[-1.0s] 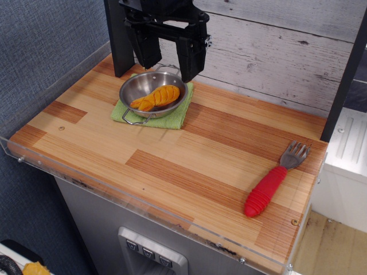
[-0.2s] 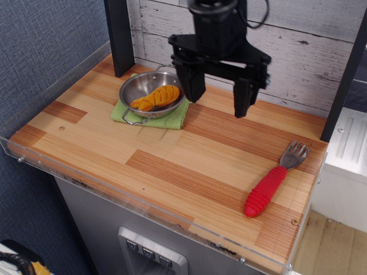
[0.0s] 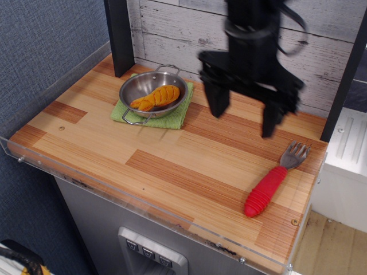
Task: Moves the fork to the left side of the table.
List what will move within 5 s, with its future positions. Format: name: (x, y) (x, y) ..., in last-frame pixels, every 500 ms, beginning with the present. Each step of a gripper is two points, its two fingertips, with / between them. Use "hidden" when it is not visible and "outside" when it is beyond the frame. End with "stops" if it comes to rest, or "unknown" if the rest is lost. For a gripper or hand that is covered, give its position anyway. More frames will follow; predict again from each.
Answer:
fork with red handle: (275, 179) (275, 179) (275, 179) (275, 179) (276, 179) (231, 122) (139, 104) (75, 91) (64, 90) (73, 103) (78, 112)
black robot gripper: (217, 116)/(267, 136) (229, 152)/(272, 176) (233, 177)/(273, 204) (247, 187)/(277, 208) (251, 190)/(272, 206) (205, 132)/(224, 146) (116, 112)/(134, 123) (50, 101)/(67, 109) (42, 98)/(57, 107) (50, 109)/(70, 119) (50, 114)/(78, 125)

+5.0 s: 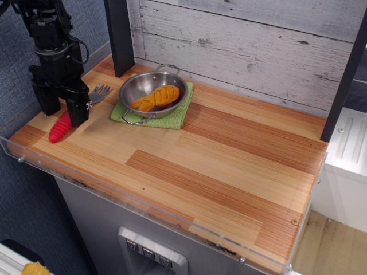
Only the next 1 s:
black robot gripper: (50, 114)/(78, 125) (83, 97)/(116, 111) (138, 77)/(177, 93)

